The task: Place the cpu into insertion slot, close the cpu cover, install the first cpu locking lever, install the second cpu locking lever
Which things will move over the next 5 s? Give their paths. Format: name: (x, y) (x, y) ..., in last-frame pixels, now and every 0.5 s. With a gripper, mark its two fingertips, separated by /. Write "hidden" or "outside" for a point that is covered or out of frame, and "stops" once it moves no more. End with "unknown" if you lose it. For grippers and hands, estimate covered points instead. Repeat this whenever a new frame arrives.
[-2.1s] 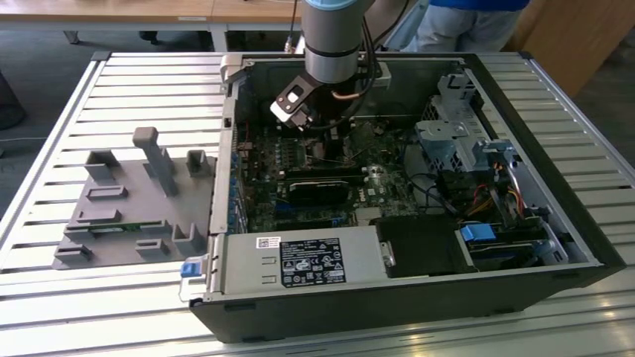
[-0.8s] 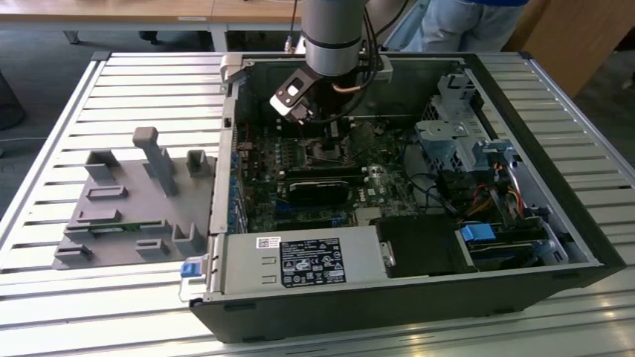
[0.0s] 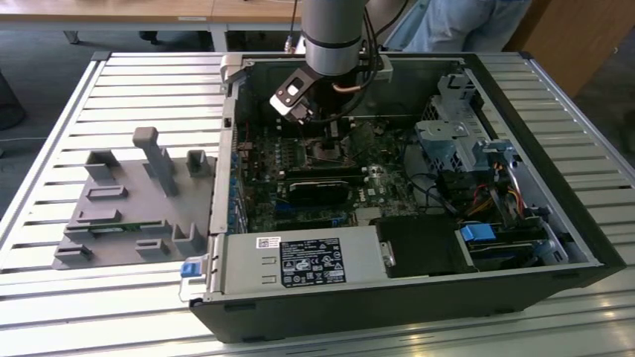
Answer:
gripper: (326, 154)/(326, 154) (327, 154)/(326, 153) (327, 153)/(327, 153) (327, 152)/(327, 152) (327, 151)/(327, 151) (327, 149)/(327, 149) (328, 145)/(328, 145) (328, 140)/(328, 140) (329, 135)/(329, 135) stops

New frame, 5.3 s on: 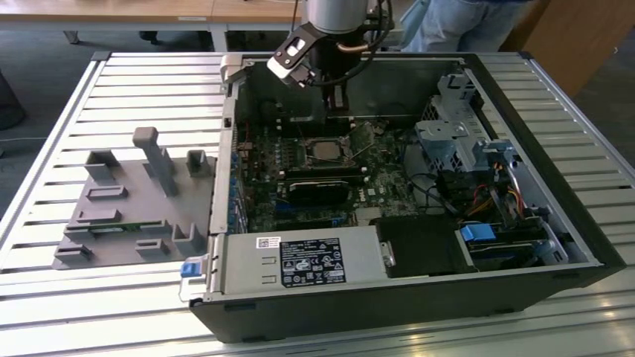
gripper: (329, 132)/(329, 132) (330, 134)/(330, 133) (335, 133)/(334, 133) (340, 133)/(340, 133) (345, 133)/(345, 133) (349, 133)/(349, 133) (351, 134)/(351, 133) (353, 134)/(353, 134) (355, 135)/(355, 134) stops

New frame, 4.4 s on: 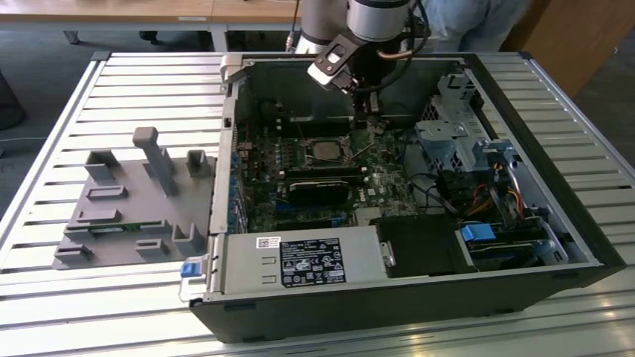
gripper: (358, 135)/(358, 134) (359, 135)/(359, 134) (361, 134)/(361, 134) (363, 134)/(363, 134) (365, 134)/(365, 134) (366, 134)/(366, 134) (368, 134)/(368, 134) (370, 134)/(370, 134) (373, 134)/(373, 133) stops

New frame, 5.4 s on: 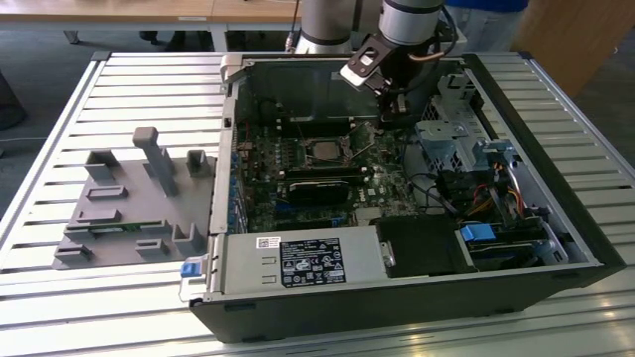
metal CPU socket cover: (360, 140) (360, 140) (360, 140) (360, 140) (359, 139) (357, 138) (354, 138) (352, 137) (350, 137) (348, 137) (344, 137)
gripper: (380, 134)/(380, 134) (381, 135)/(381, 135) (380, 136)/(380, 136) (380, 137)/(380, 137) (377, 138)/(377, 138) (371, 138)/(371, 138) (368, 138)/(368, 138) (364, 139)/(364, 138) (360, 139)/(360, 139) (356, 139)/(355, 139) (351, 140)/(351, 140)

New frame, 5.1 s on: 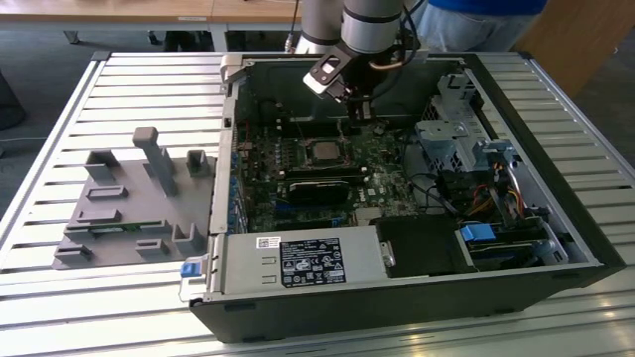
metal CPU socket cover: (343, 137) (334, 142) (328, 145) stops
gripper: (351, 140)/(351, 140) (347, 140)/(346, 140) (343, 141)/(343, 141) (342, 144)/(342, 144) (337, 147)/(337, 146) (330, 148)/(330, 148) (328, 148)/(328, 148) (325, 149)/(325, 149) (321, 150)/(321, 150) (318, 152)/(318, 152) (316, 154)/(316, 154)

